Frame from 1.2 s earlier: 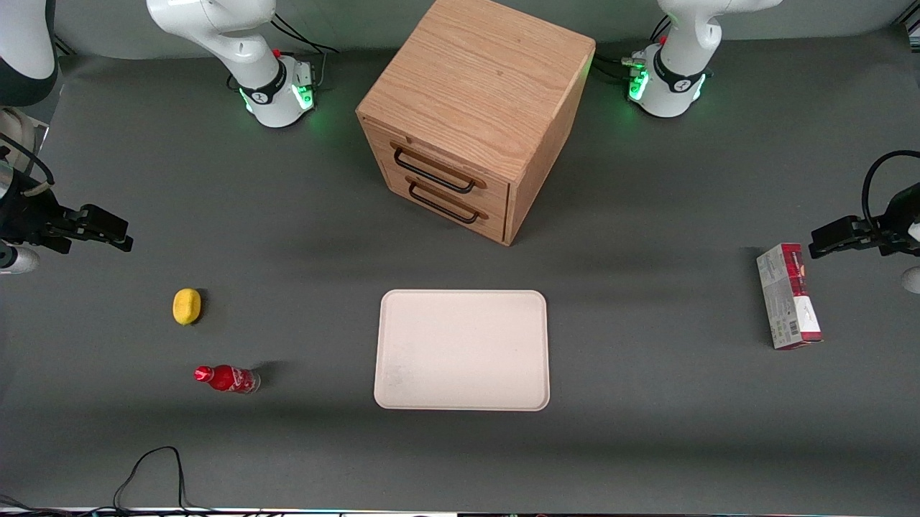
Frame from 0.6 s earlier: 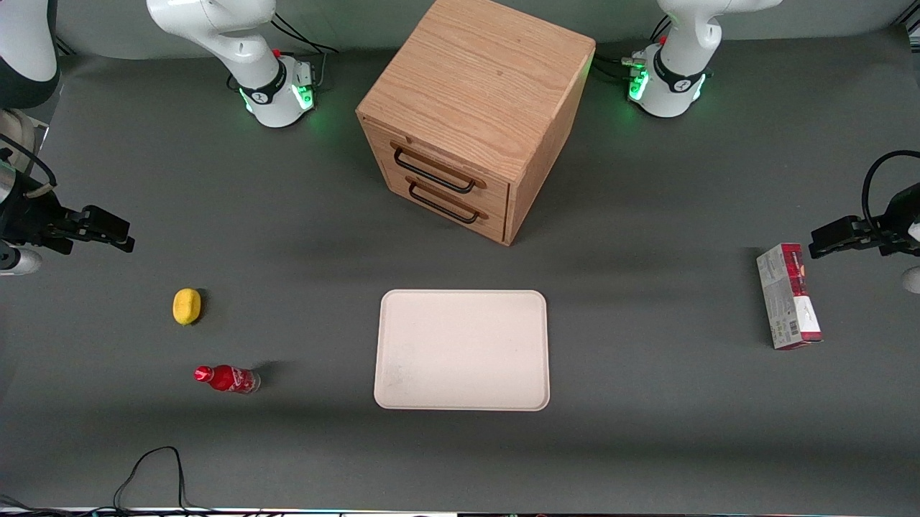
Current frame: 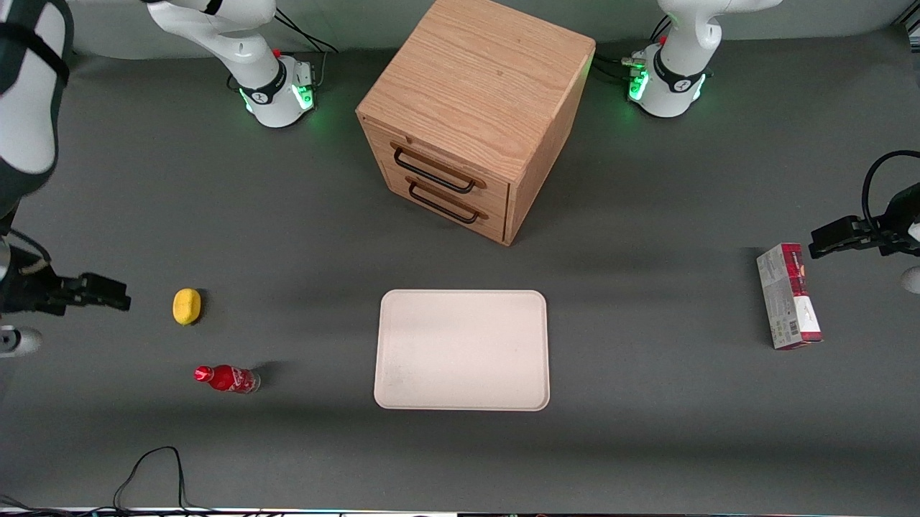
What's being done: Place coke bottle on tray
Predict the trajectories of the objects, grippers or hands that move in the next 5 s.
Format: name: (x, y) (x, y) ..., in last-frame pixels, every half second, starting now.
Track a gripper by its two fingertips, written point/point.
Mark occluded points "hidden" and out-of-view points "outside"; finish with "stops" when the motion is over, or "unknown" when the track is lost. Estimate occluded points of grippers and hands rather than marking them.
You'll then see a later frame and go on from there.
red coke bottle: (229, 378) (229, 378) (229, 378) (229, 378) (229, 378) (229, 378) (199, 354) (166, 326) (173, 309) (265, 308) (358, 315)
gripper: (68, 308)/(127, 304) (90, 331)/(146, 326) (138, 365)/(188, 361) (173, 378)/(217, 374) (184, 379)/(227, 375) (195, 378)/(225, 375) (200, 379)/(216, 378) (138, 338)/(158, 336) (106, 295)/(128, 291) (246, 299)/(268, 290) (338, 301)/(357, 291)

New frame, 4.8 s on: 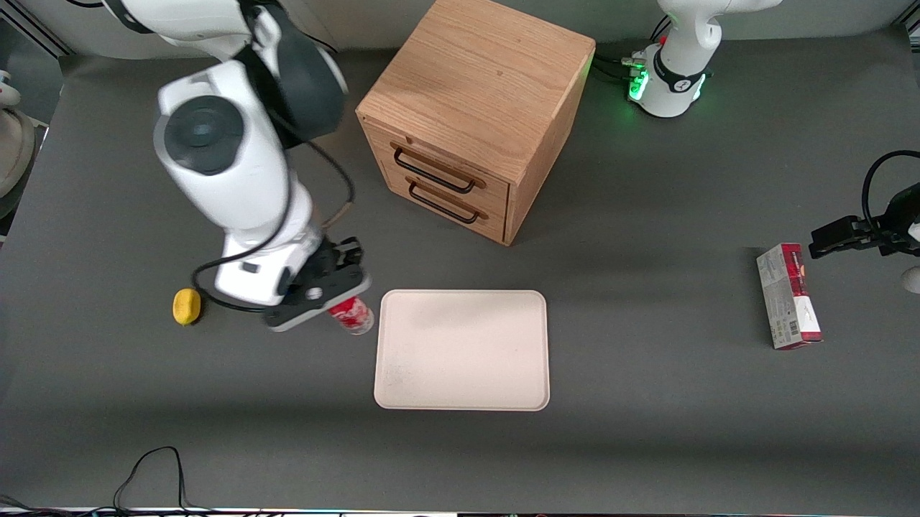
red coke bottle: (349, 310) (374, 329) (392, 352) (392, 363) stops
gripper: (322, 297)/(342, 288) (348, 316)/(367, 307) (374, 350)/(390, 341) (378, 358)/(394, 349) (363, 366)/(405, 343) (298, 301)/(352, 275) (143, 279)/(205, 266) (76, 266)/(133, 258) (70, 258)/(128, 251) stops

